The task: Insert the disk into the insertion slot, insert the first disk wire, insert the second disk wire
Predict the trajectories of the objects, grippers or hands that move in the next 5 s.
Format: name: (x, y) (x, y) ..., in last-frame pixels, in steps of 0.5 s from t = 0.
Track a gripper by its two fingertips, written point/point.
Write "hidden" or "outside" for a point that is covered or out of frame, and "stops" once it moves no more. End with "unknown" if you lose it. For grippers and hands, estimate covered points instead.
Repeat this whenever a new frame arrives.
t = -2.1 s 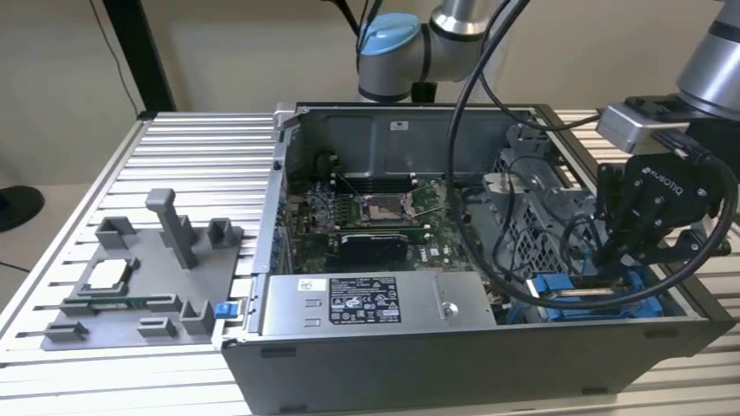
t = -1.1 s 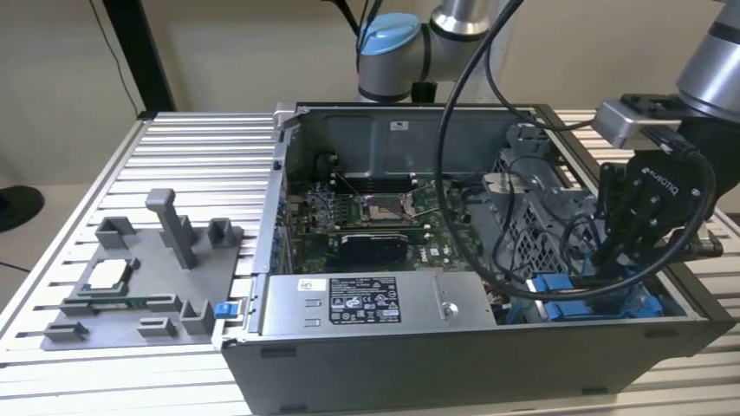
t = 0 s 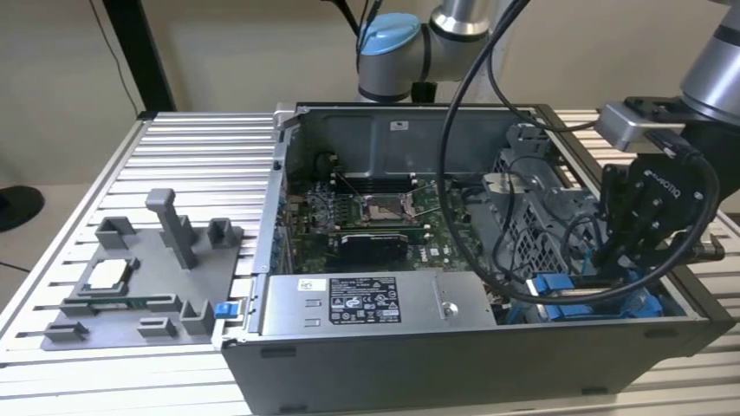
blue disk data cable: (589, 257) (589, 257) (590, 258) (594, 256) (604, 252) (607, 250) stops
gripper: (607, 268)/(607, 268) (607, 271)/(607, 271) (606, 273)/(606, 273) (595, 229)/(643, 291) (604, 215)/(657, 277) (610, 205)/(665, 267) (614, 201)/(667, 264) (626, 199)/(680, 261) (636, 198)/(691, 260) stops

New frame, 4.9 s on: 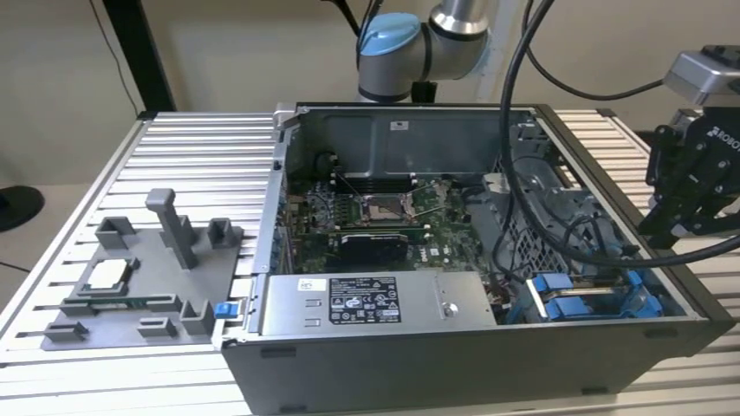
gripper: (636, 198)/(692, 260) (633, 196)/(686, 259) (631, 195)/(681, 259) (633, 200)/(684, 267) (630, 202)/(679, 268) (627, 202)/(675, 269) (625, 203)/(671, 270) (622, 202)/(667, 270) (620, 198)/(661, 267) (619, 196)/(658, 265) (627, 233)/(627, 233)

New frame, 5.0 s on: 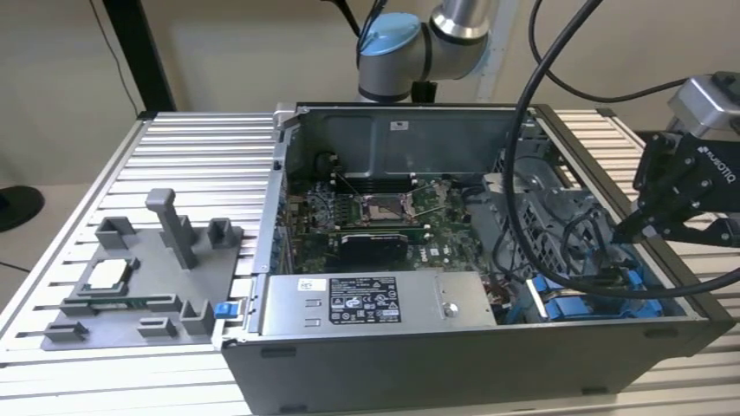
black disk power cable: (584, 223) (584, 222) (584, 221) (584, 221) (584, 221) (584, 220) (585, 217) (586, 213) stops
gripper: (627, 233)/(627, 233) (626, 231)/(626, 231) (624, 229)/(624, 229) (624, 228)/(624, 228) (624, 228)/(624, 228) (624, 228)/(624, 228) (624, 226)/(624, 226) (624, 220)/(624, 220) (630, 212)/(630, 212) (634, 209)/(634, 209) (637, 213)/(637, 213)

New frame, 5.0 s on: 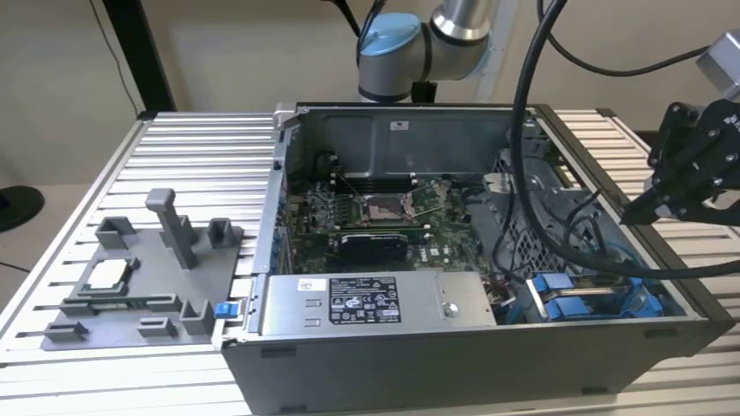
black disk power cable: (590, 209) (591, 212) (592, 215) (592, 215) (592, 215) (592, 216) (592, 216) (592, 218) (588, 222) (582, 228) (576, 232)
gripper: (637, 213)/(637, 213) (640, 219)/(640, 219) (643, 225)/(643, 225) (643, 226)/(643, 226) (642, 226)/(642, 226) (641, 227)/(641, 227) (641, 228)/(641, 228) (641, 230)/(641, 230) (635, 236)/(635, 236) (621, 241)/(621, 241) (611, 248)/(611, 248)

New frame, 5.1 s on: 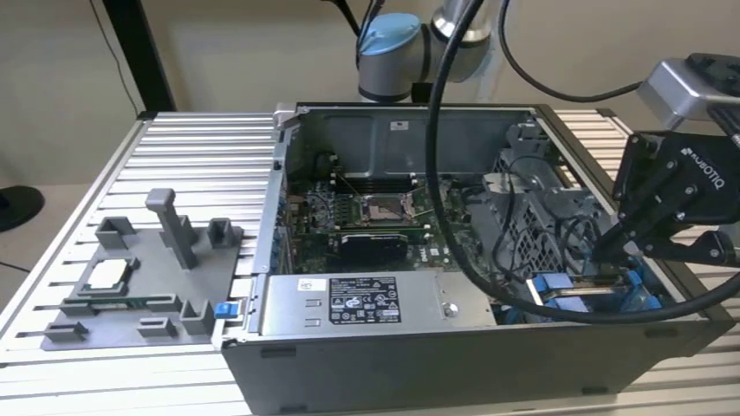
gripper: (609, 250)/(609, 250) (599, 258)/(599, 258) (596, 264)/(596, 264) (596, 264)/(596, 264) (594, 266)/(594, 266) (593, 266)/(593, 266) (597, 262)/(597, 262) stops

